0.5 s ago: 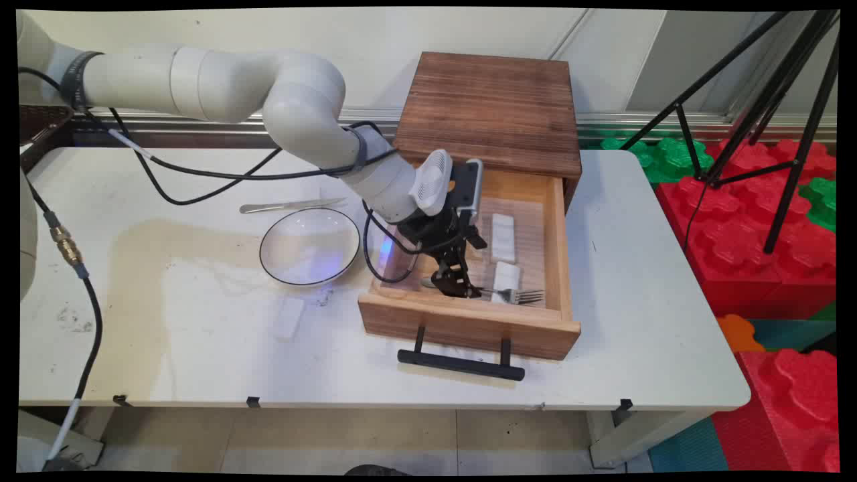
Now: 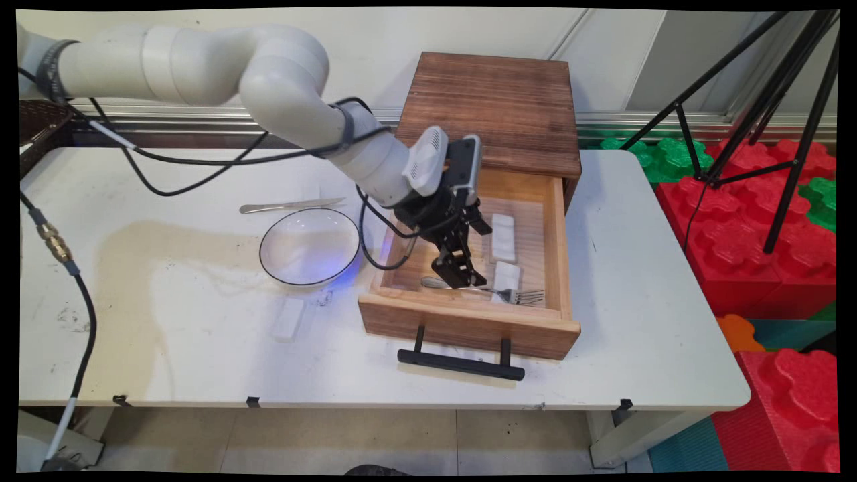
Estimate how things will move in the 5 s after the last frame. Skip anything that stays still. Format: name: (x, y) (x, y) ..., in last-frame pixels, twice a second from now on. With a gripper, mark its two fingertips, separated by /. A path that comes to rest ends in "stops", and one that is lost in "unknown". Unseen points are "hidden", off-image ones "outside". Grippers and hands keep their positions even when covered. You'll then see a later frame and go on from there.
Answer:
black robot gripper: (483, 283)/(487, 232) (445, 263)/(453, 211) (406, 243)/(419, 190) (367, 227)/(384, 172) (335, 216)/(355, 162) (315, 195)/(331, 145) (286, 175)/(298, 128) (263, 168)/(275, 125) (253, 179)/(264, 139) (256, 201)/(264, 163) (269, 214)/(274, 178)

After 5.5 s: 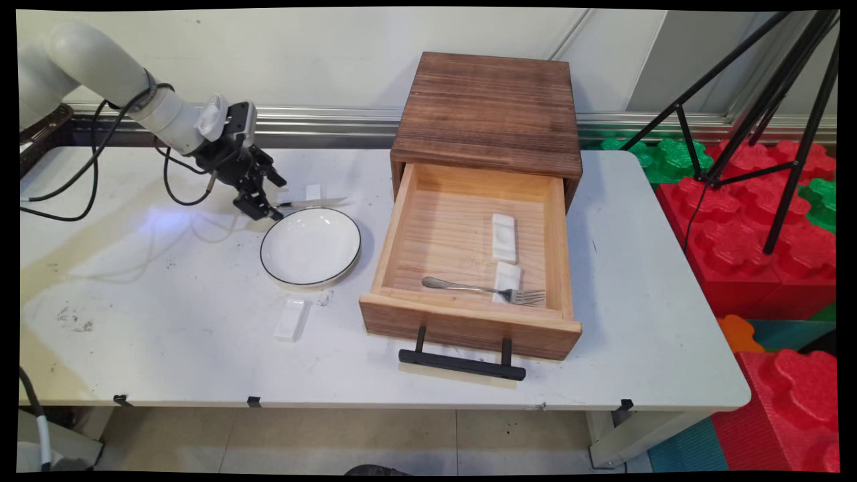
silver table knife: (293, 205) (293, 202) (292, 195) (297, 185) (319, 174) (341, 163) (382, 169) (432, 184) (465, 202) (477, 220) (481, 232)
black robot gripper: (280, 218)/(284, 183) (291, 206)/(292, 195) (289, 200)/(290, 192) (293, 191)/(295, 182) (313, 181)/(315, 171) (332, 171)/(336, 160) (372, 177)/(376, 167) (422, 192)/(425, 182) (457, 209)/(459, 199) (471, 225)/(473, 216) (473, 237)/(475, 228)

